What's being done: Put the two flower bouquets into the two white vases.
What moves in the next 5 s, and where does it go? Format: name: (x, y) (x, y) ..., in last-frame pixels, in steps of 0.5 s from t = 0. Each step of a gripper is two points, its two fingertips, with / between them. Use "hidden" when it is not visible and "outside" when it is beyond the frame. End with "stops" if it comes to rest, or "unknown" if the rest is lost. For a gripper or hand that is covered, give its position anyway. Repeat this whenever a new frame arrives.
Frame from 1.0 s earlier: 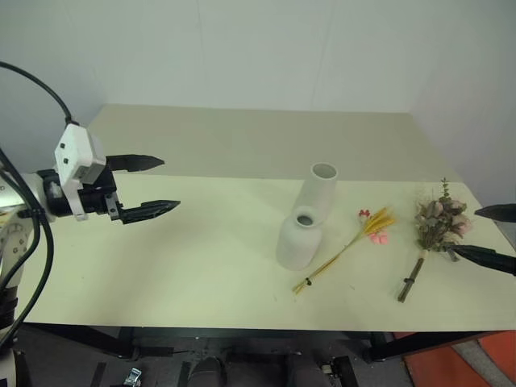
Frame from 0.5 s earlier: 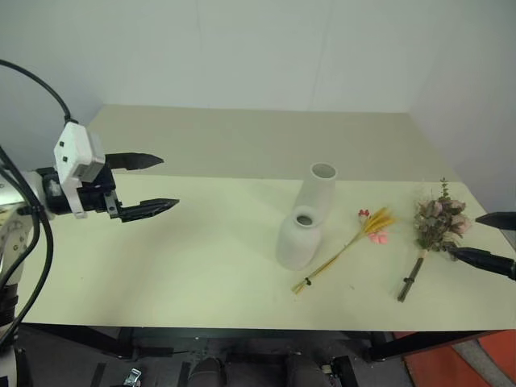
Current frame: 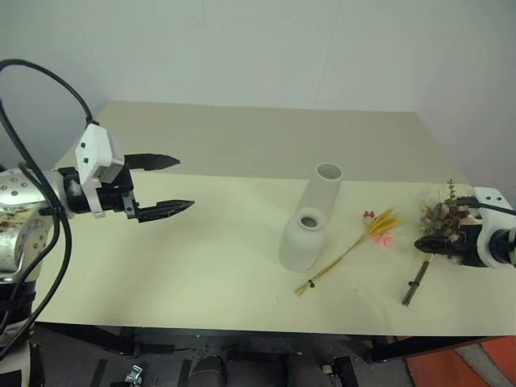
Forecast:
dried rose bouquet: (439, 234) (430, 226) (421, 218) (413, 96) (393, 44) (373, 58) (353, 85) (313, 113) (313, 115) (305, 117) (307, 117)
yellow wheat bouquet with pink flowers: (360, 243) (354, 242) (349, 242) (349, 242) (347, 242) (347, 242) (349, 242) (348, 242) (351, 243) (346, 241) (346, 240)
right gripper: (414, 243)/(419, 247) (414, 239)/(418, 243) (414, 235)/(416, 239) (393, 114)/(391, 120) (365, 65)/(363, 71) (343, 101)/(340, 106) (344, 135)/(312, 142) (365, 159)/(335, 172) (336, 227)/(339, 234) (329, 243)/(332, 248) (327, 241)/(330, 248)

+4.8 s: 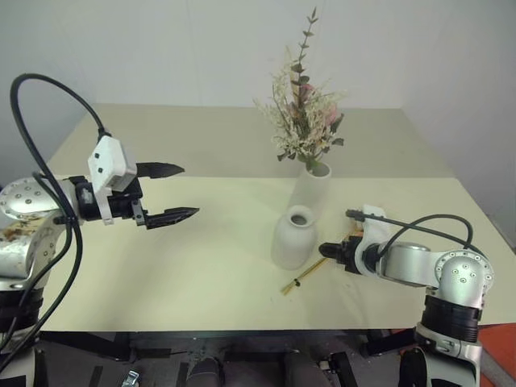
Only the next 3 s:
yellow wheat bouquet with pink flowers: (346, 242) (346, 236) (371, 137) (378, 86) (359, 112) (340, 139) (327, 155)
left gripper: (185, 170)/(200, 209) (183, 169)/(199, 209) (184, 166)/(199, 206) (182, 166)/(197, 205) (178, 165)/(194, 205) (175, 165)/(191, 205) (169, 165)/(185, 205)
right gripper: (319, 247)/(322, 252) (339, 233)/(343, 243) (359, 142)/(358, 152) (367, 102)/(363, 115) (376, 142)/(366, 163) (384, 182)/(370, 212) (419, 199)/(402, 235)

